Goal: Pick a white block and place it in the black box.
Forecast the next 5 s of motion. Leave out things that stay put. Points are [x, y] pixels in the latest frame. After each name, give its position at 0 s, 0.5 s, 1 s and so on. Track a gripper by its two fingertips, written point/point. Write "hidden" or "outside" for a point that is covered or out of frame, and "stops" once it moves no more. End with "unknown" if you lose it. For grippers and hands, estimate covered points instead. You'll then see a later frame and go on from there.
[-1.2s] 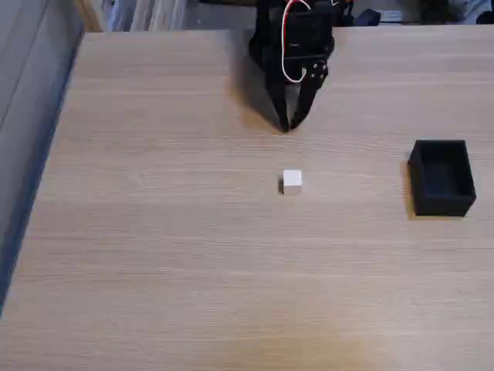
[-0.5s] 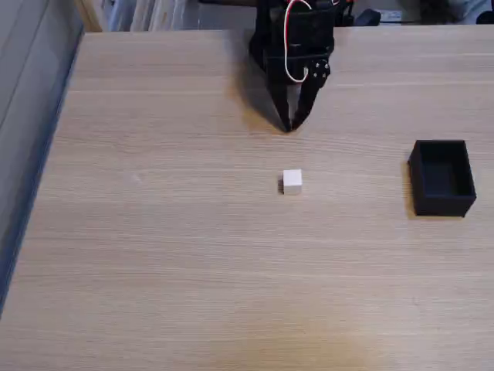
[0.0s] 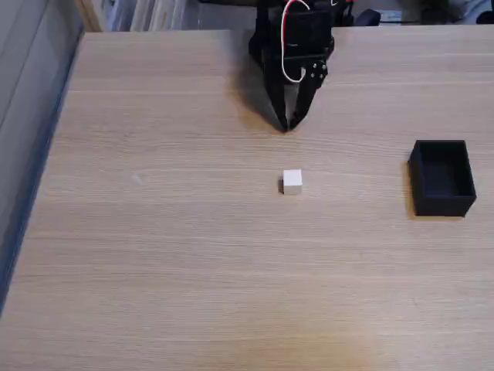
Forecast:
white block: [293, 182] [293, 182] [293, 182] [293, 182] [293, 182] [293, 182] [293, 182] [293, 182] [293, 182] [302, 171] [318, 154]
gripper: [289, 128]/[289, 128] [286, 128]/[286, 128] [284, 128]/[284, 128] [283, 119]/[283, 119] [287, 117]/[313, 118] [288, 139]/[323, 141] [279, 160]/[312, 164] [279, 171]/[312, 175] [275, 184]/[307, 189] [276, 185]/[291, 187] [276, 169]/[289, 170]

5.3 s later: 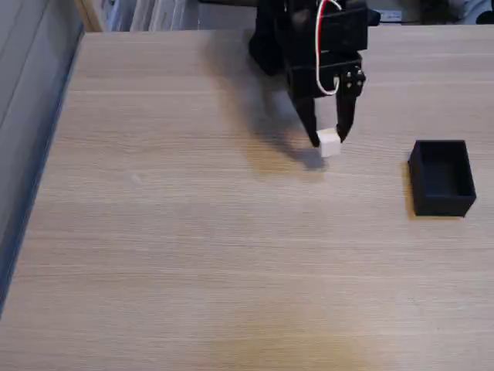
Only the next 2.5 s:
white block: [329, 142] [387, 137] [440, 135] [465, 138] [442, 189] [442, 189]
gripper: [320, 149]/[334, 146] [409, 131]/[422, 125] [449, 136]/[462, 130] [455, 144]/[473, 136] [435, 135]/[436, 134] [320, 146]/[320, 146]

